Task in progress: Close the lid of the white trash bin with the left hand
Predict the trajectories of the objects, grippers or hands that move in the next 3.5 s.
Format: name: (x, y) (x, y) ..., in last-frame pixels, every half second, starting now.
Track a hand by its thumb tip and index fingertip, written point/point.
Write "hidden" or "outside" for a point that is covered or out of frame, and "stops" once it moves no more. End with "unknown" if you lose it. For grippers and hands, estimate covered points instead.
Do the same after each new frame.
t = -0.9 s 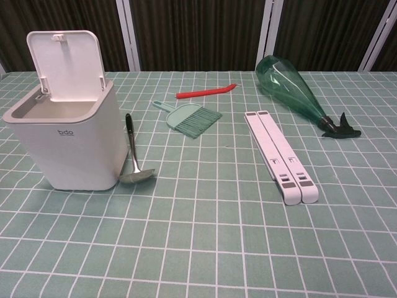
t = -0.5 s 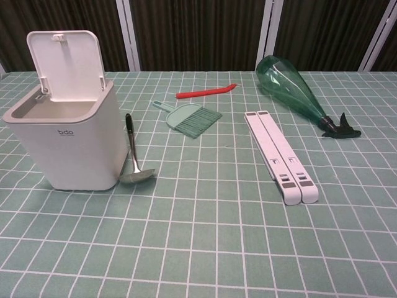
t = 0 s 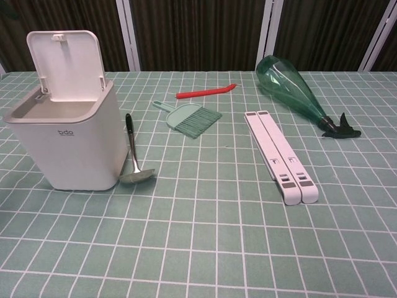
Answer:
white trash bin lid: (68, 66) (68, 66) (65, 66) (60, 71) (60, 91) (61, 100) stops
left robot hand: (0, 40)/(17, 17) (65, 34)/(85, 27) (55, 47)/(70, 30) (42, 67)/(60, 45) (32, 95)/(58, 83) (32, 113)/(62, 104) (24, 87)/(60, 70) outside

